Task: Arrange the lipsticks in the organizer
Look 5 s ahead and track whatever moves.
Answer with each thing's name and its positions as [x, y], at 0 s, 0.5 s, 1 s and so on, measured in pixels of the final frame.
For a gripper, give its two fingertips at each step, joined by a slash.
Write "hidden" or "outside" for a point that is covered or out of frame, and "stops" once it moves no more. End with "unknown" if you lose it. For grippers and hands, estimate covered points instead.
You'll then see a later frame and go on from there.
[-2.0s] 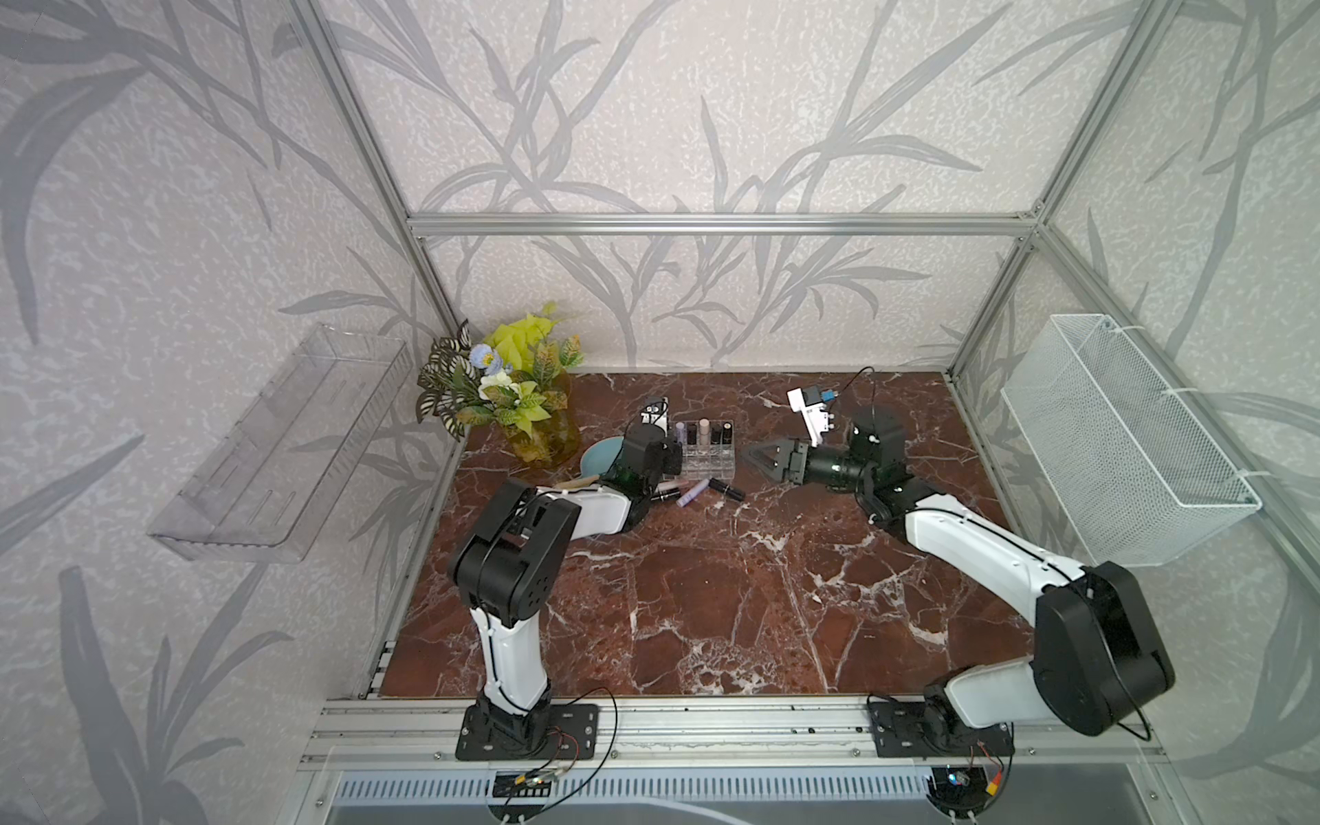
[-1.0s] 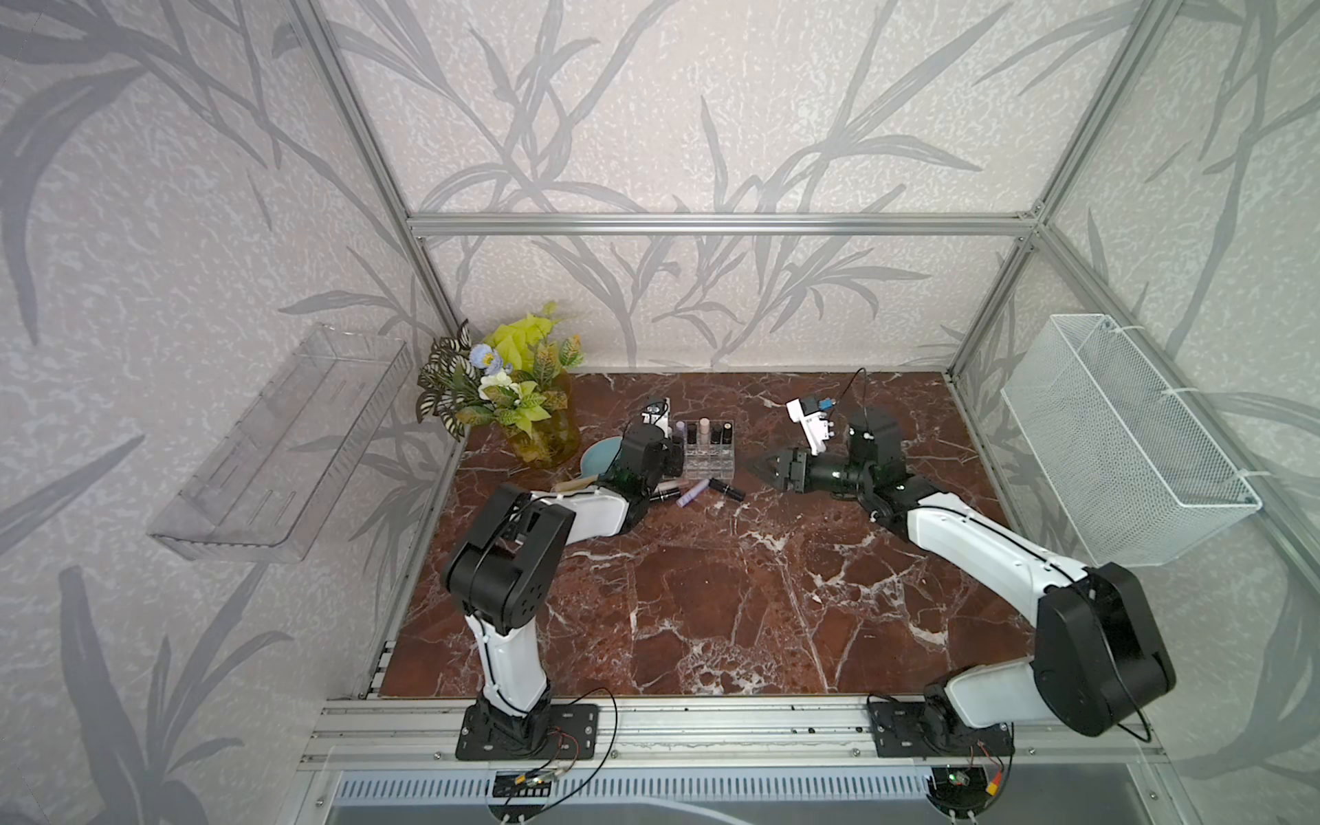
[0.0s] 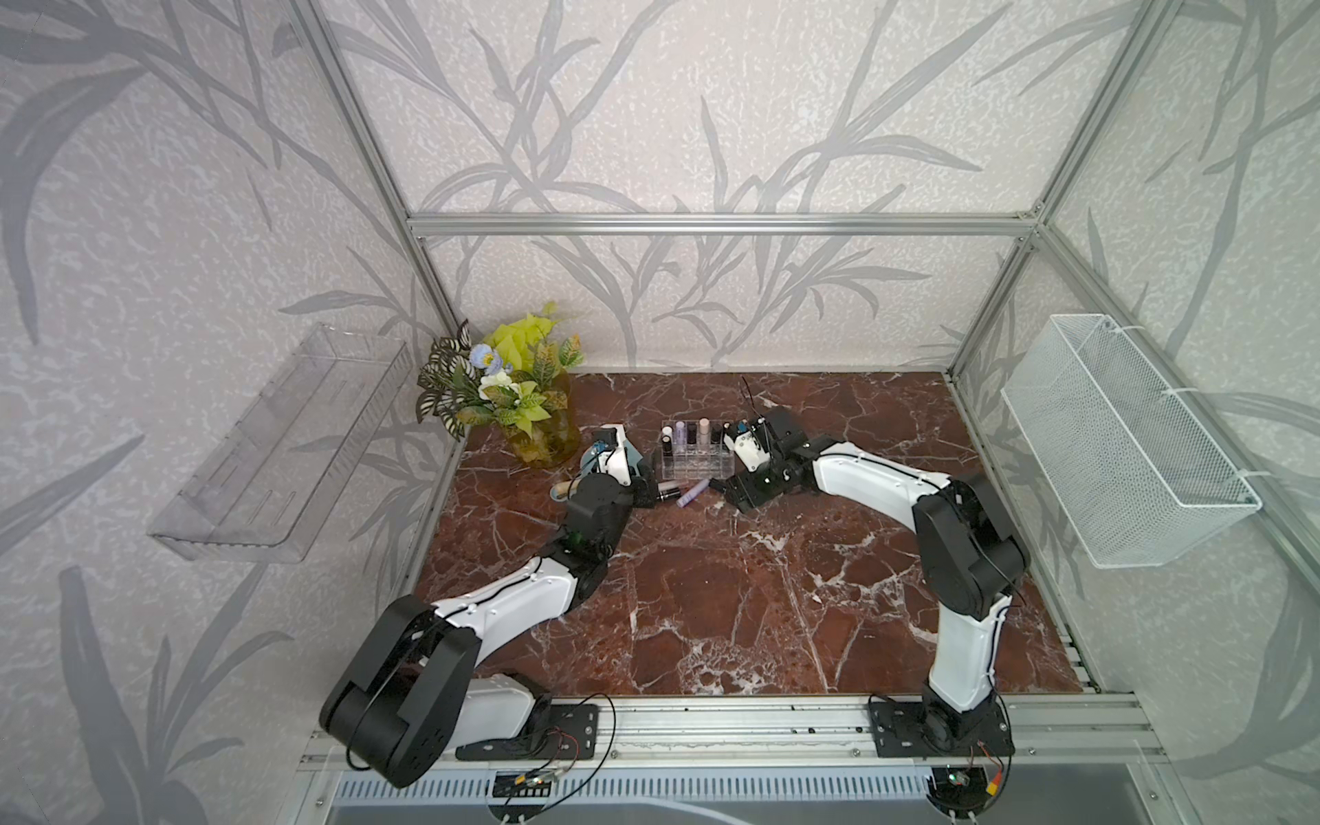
robot's left gripper: [627, 451]/[654, 452] [627, 450]/[653, 450] [627, 451]/[653, 451] [626, 451]/[653, 451] [626, 451]/[653, 451] [627, 449]/[657, 450] [673, 431]/[707, 443] [718, 451]/[734, 466] [738, 459]/[744, 471] stops

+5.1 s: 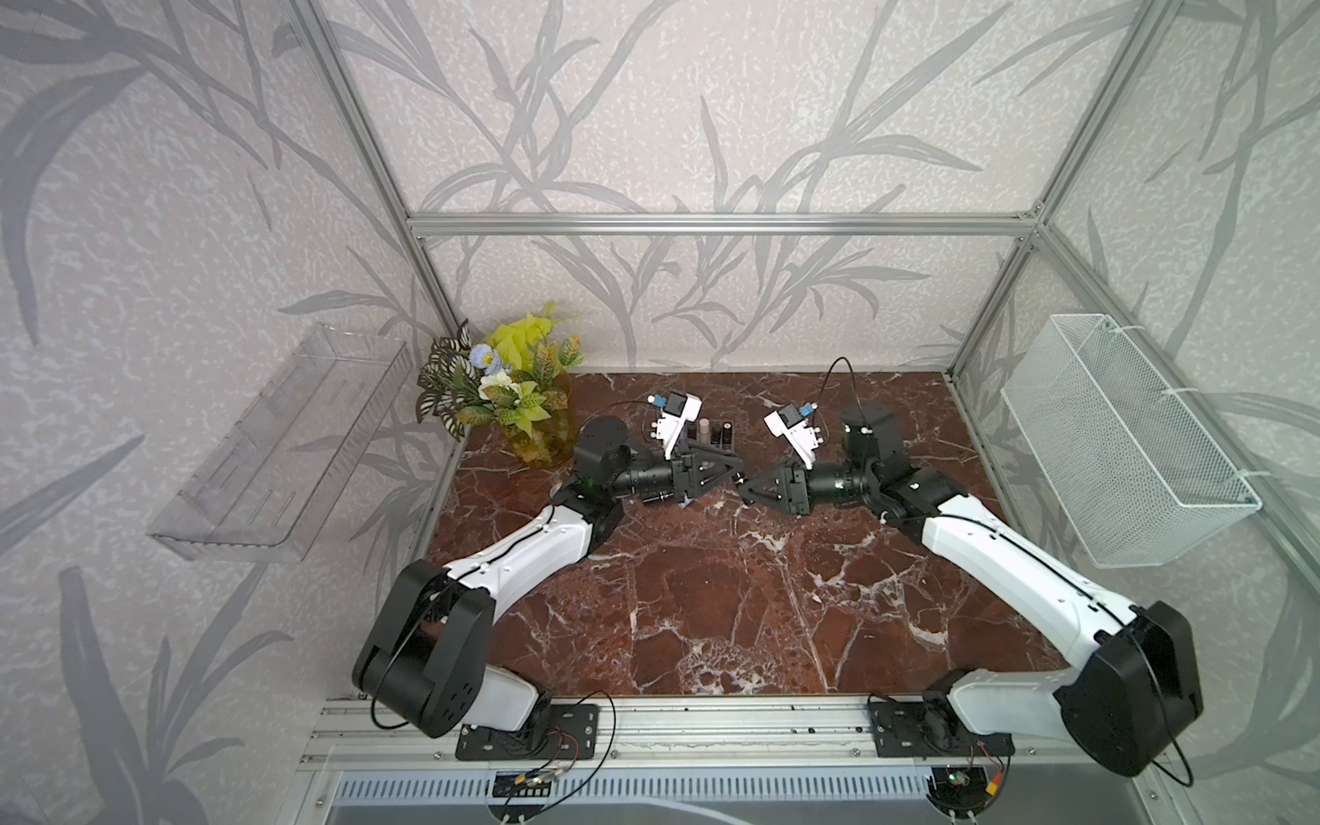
black lipstick: [738, 483] [734, 478] [697, 470] hidden hidden hidden hidden hidden hidden hidden hidden
robot's left gripper: [738, 461]/[742, 467] [728, 455]/[733, 459] [689, 448]/[698, 452] [679, 445]/[689, 448] [679, 435]/[689, 437] stops
robot's right gripper: [740, 490]/[744, 487] [743, 489]/[756, 480] [746, 480]/[764, 473] [741, 486]/[760, 484] [751, 479]/[776, 474] [761, 480]/[790, 474] stops

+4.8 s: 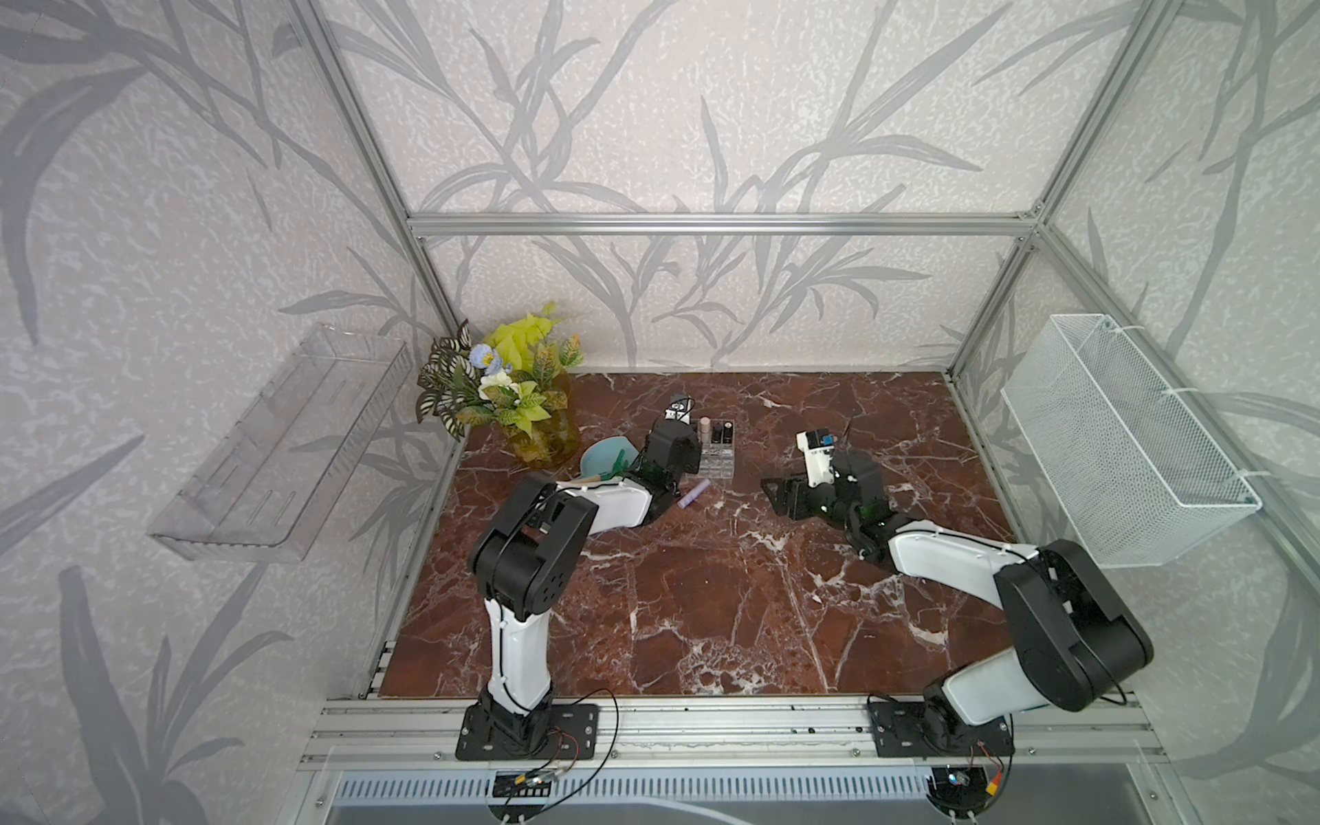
robot's left gripper: [674, 429]/[690, 432] [665, 429]/[688, 433] [676, 461]/[696, 469] [669, 461]/[690, 469] [615, 454]/[638, 455] stops
robot's right gripper: [762, 482]/[791, 477] [763, 486]/[792, 481] [765, 488]/[795, 483] [748, 488]/[780, 482] [701, 491]/[744, 486] [694, 493]/[734, 489] [688, 495]/[728, 490] [680, 491]/[720, 486] [681, 496]/[720, 491] [691, 502]/[721, 497] [686, 502]/[705, 499]

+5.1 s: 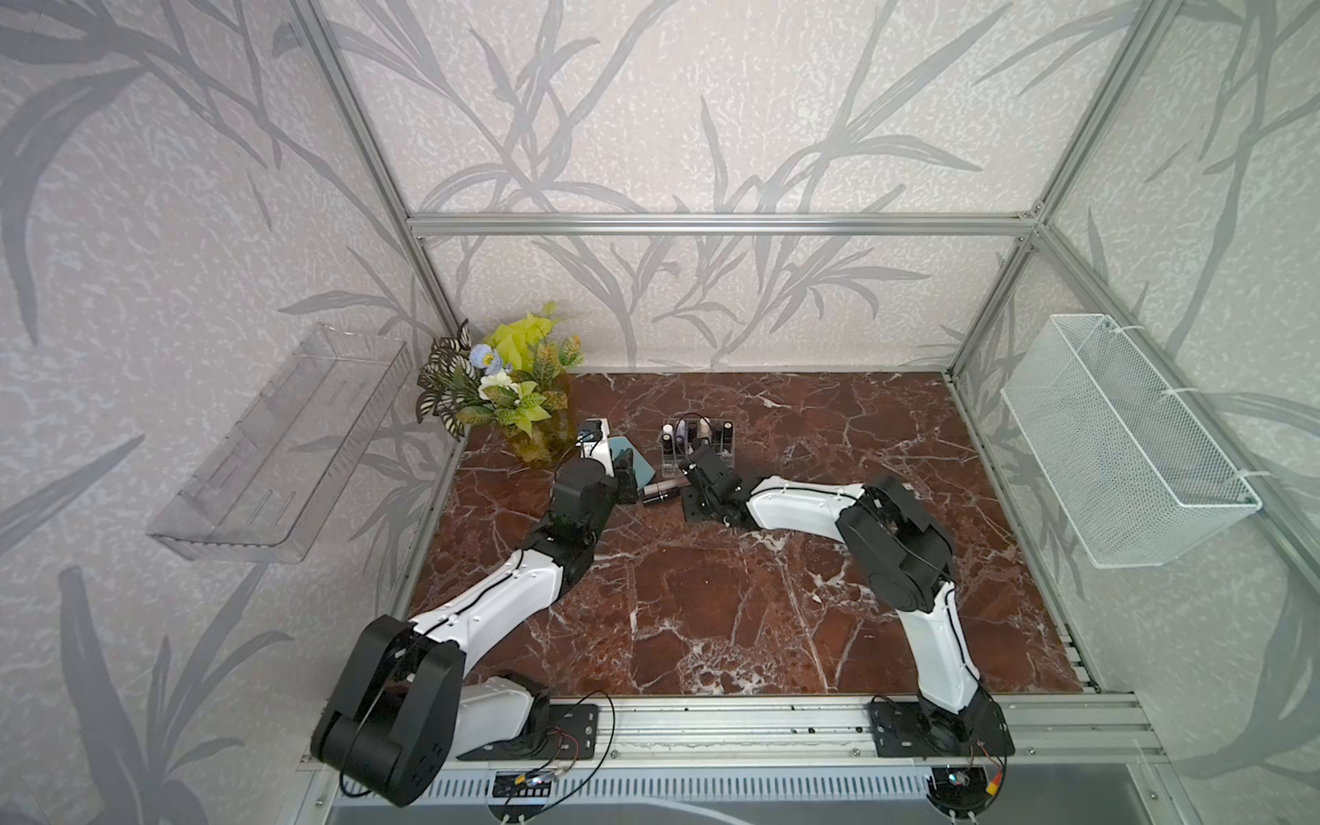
robot's left gripper: [610, 453]/[629, 452] [610, 453]/[629, 452] [644, 439]/[683, 445] [708, 444]/[724, 450] [732, 465]/[738, 471] [743, 475]/[745, 479] [742, 476]/[746, 483] [744, 478]/[745, 481] [721, 450]/[727, 453] [691, 438]/[699, 441] [692, 427]/[699, 430]
robot's right gripper: [686, 502]/[703, 499] [695, 507]/[704, 505] [728, 503]/[737, 502] [758, 505]/[764, 503] [752, 506]/[756, 504] [748, 507]/[751, 505] [751, 508]/[755, 506] [752, 509]/[755, 506] [751, 506]/[777, 495] [768, 498]/[807, 492] [778, 512]/[822, 503]

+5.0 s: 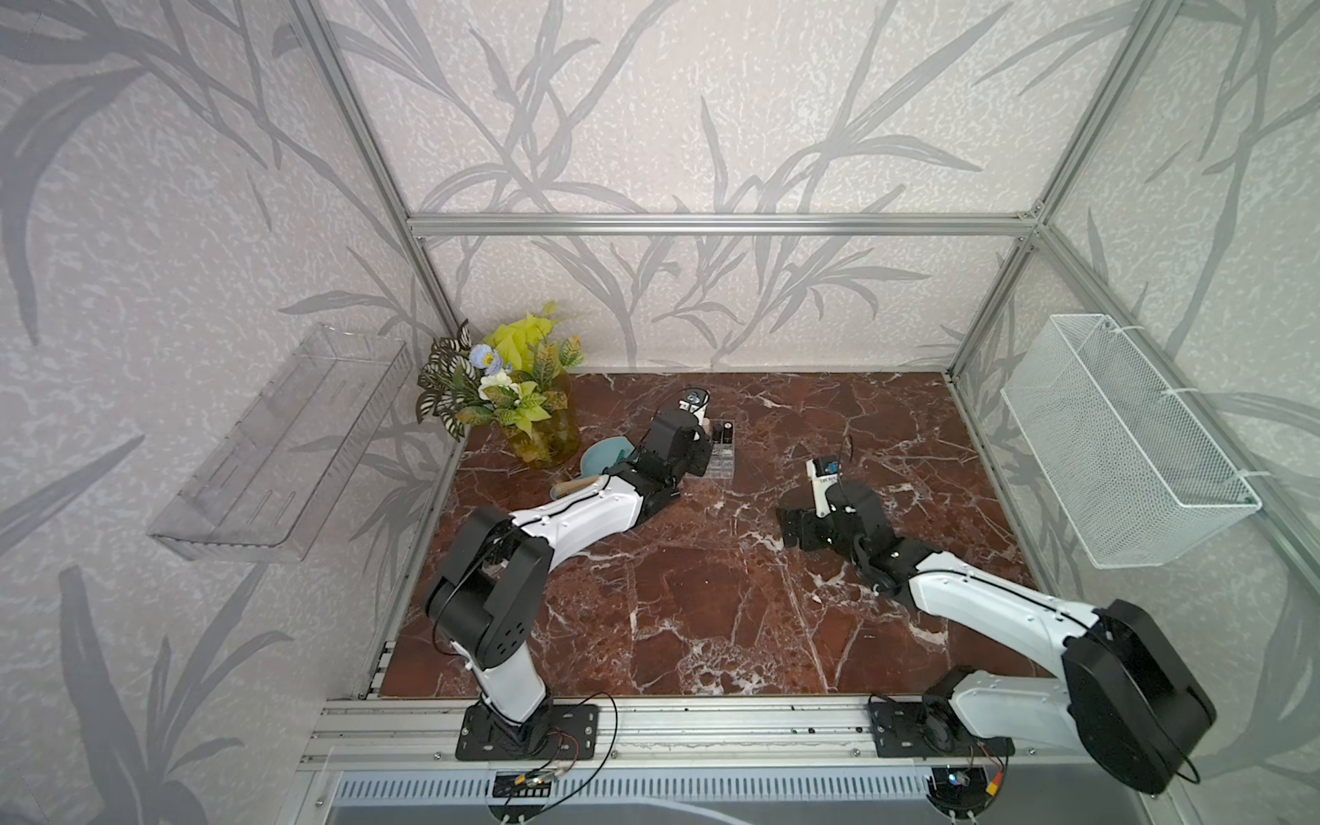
robot's left gripper: [692, 428]/[699, 431] [692, 430]/[699, 433] [693, 430]/[700, 433] [685, 428]/[707, 436] [661, 427]/[688, 435] [643, 483]/[677, 494] [648, 485]/[677, 495] [655, 494]/[679, 502] [655, 496]/[679, 504] [660, 507]/[679, 514] [661, 511]/[684, 519]

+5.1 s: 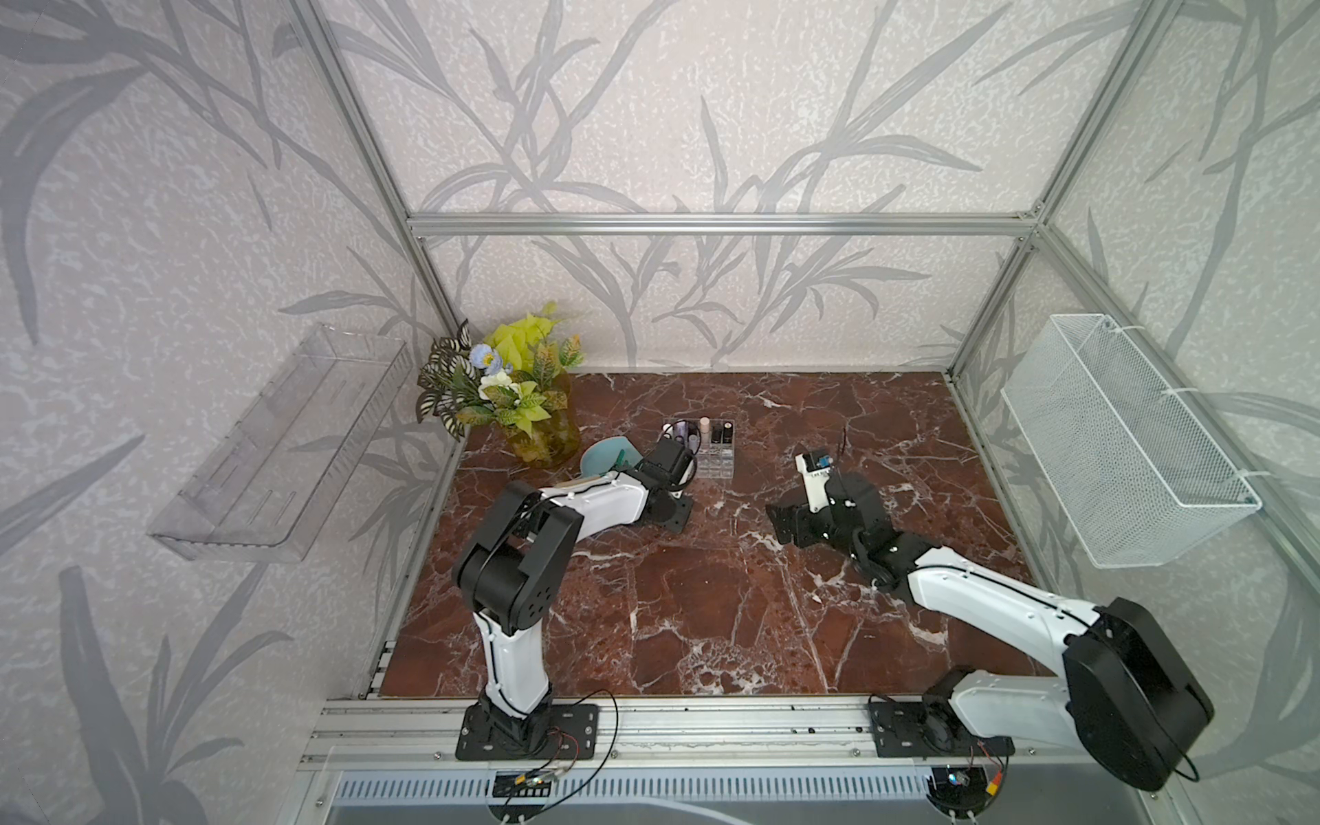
black lipstick with silver band: hidden hidden hidden [732, 499] [738, 497] [738, 497] [738, 490] [736, 472] [730, 455] [714, 443] hidden
robot's left gripper: [662, 511]/[683, 519] [666, 515]/[680, 521] [685, 515]/[694, 519] [728, 515]/[735, 519] [737, 506]/[742, 511] [737, 505]/[741, 510] [732, 500]/[744, 512] [673, 468]/[706, 480] [635, 474]/[671, 479] [627, 472]/[663, 475] [626, 470]/[661, 474]
robot's right gripper: [767, 508]/[808, 496] [767, 508]/[808, 496] [767, 503]/[811, 489] [756, 481]/[776, 467] [750, 480]/[751, 474] [741, 485]/[741, 483] [741, 484]/[741, 483] [735, 469]/[743, 465] [725, 441]/[735, 436] [703, 428]/[713, 423] [699, 431]/[709, 426]

